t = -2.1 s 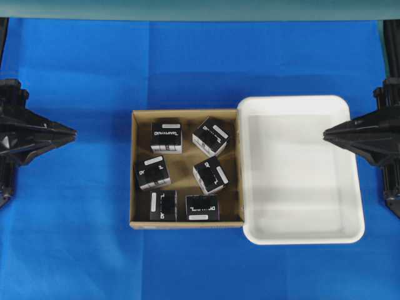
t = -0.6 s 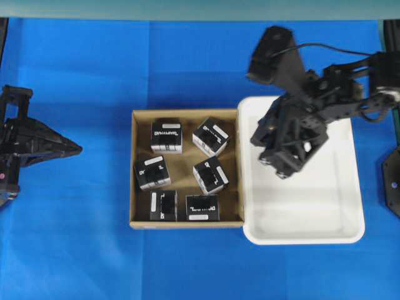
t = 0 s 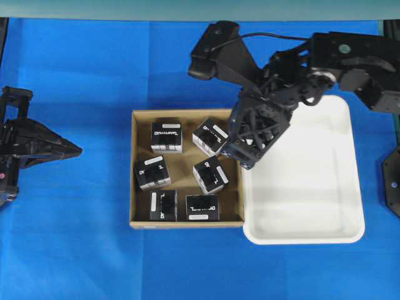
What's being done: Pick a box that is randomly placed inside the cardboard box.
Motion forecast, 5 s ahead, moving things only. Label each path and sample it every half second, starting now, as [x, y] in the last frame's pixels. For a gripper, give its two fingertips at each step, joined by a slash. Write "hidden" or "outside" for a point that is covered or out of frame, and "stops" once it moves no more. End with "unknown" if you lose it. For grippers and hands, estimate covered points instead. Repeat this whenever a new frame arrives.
left gripper: [82, 149]/[82, 152] [82, 151]/[82, 154] [82, 153]/[82, 156] [82, 156]/[82, 159] [75, 159]/[75, 161] [60, 157]/[60, 159] [54, 158]/[54, 161] [41, 160]/[41, 163] [39, 160]/[39, 162] stops
right gripper: [242, 130]/[239, 134] [223, 129]/[219, 134] [213, 152]/[208, 162] [199, 167]/[187, 182] [190, 171]/[164, 189] [188, 185]/[155, 199] [187, 189]/[149, 198] [184, 198]/[145, 204] [181, 199]/[144, 203] [181, 201]/[144, 203] [177, 202]/[147, 203]

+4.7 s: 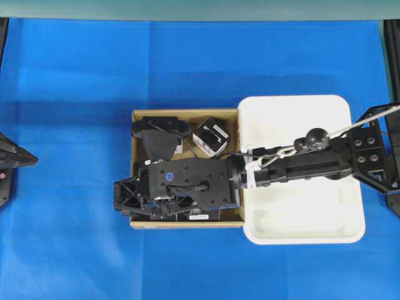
small black box with white label: [163, 206] [162, 206] [161, 205] [163, 186] [183, 150] [216, 131] [249, 123] [275, 119] [275, 118] [268, 118] [264, 127]
left gripper: [38, 159]/[38, 161] [38, 160]/[38, 163] [39, 160]/[39, 163] [39, 161]/[39, 163] [36, 160]/[36, 162] [33, 159]/[33, 161] [31, 158]/[31, 161] stops
right gripper: [180, 202]/[145, 203] [176, 202]/[148, 203] [175, 202]/[148, 202] [177, 181]/[149, 182] [198, 145]/[169, 147] [231, 125]/[201, 128] [265, 118]/[233, 121] [292, 114]/[259, 117] [291, 115]/[260, 116] [283, 115]/[254, 115] [279, 125]/[251, 123]

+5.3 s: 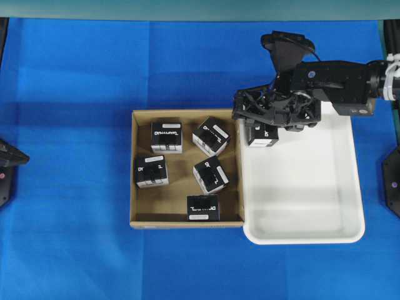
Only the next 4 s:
left gripper: [29, 157]/[29, 160] [29, 157]/[29, 160] [29, 157]/[29, 160] [25, 155]/[25, 158] [21, 154]/[21, 156] [21, 153]/[21, 156] [22, 152]/[22, 154] stops
right gripper: [278, 127]/[250, 126] [281, 127]/[246, 127] [284, 125]/[246, 122] [284, 119]/[246, 127] [279, 126]/[243, 147] [267, 148]/[236, 181] [250, 157]/[228, 198] [223, 154]/[221, 200] [243, 145]/[248, 193]

